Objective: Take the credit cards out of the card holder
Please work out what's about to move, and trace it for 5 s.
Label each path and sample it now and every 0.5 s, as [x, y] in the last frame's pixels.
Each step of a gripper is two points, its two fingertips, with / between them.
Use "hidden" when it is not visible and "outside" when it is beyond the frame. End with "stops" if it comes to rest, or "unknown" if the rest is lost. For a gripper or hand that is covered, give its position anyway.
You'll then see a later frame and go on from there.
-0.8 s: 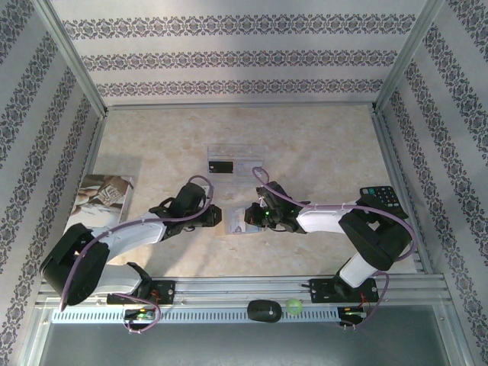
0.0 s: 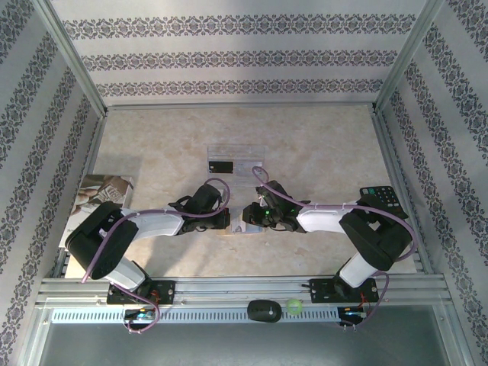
white patterned credit card: [238, 220] [242, 209] [246, 197] [248, 187] [248, 180] [247, 172] [248, 168] stops
robot's left gripper: [227, 212]/[228, 212] [228, 212]/[229, 212] [226, 210]/[227, 210] [211, 199]/[224, 198] [185, 197]/[209, 194] [172, 202]/[198, 197] [168, 204]/[194, 198] [169, 205]/[194, 198] [171, 206]/[196, 198] [173, 207]/[197, 199] [172, 193]/[196, 185]
robot's right gripper: [242, 217]/[245, 218] [240, 218]/[240, 218] [252, 208]/[252, 208] [250, 178]/[251, 178] [245, 161]/[245, 161] [251, 162]/[251, 162] [251, 157]/[251, 157] [249, 166]/[249, 165] [246, 166]/[246, 166] [241, 164]/[242, 158] [233, 154]/[250, 135]

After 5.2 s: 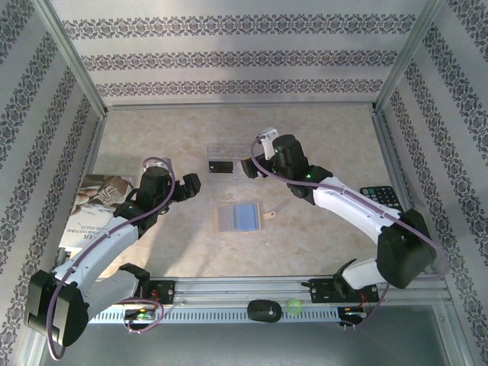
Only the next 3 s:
robot's left gripper: [164, 180]/[189, 172] [136, 163]/[164, 158] [139, 165]/[165, 164] [136, 178]/[162, 175] [133, 171]/[159, 167] stops
robot's right gripper: [245, 158]/[269, 147] [281, 151]/[309, 153] [306, 151]/[335, 158] [328, 162]/[356, 168] [326, 167]/[353, 171] [321, 162]/[348, 166] [322, 162]/[348, 165]

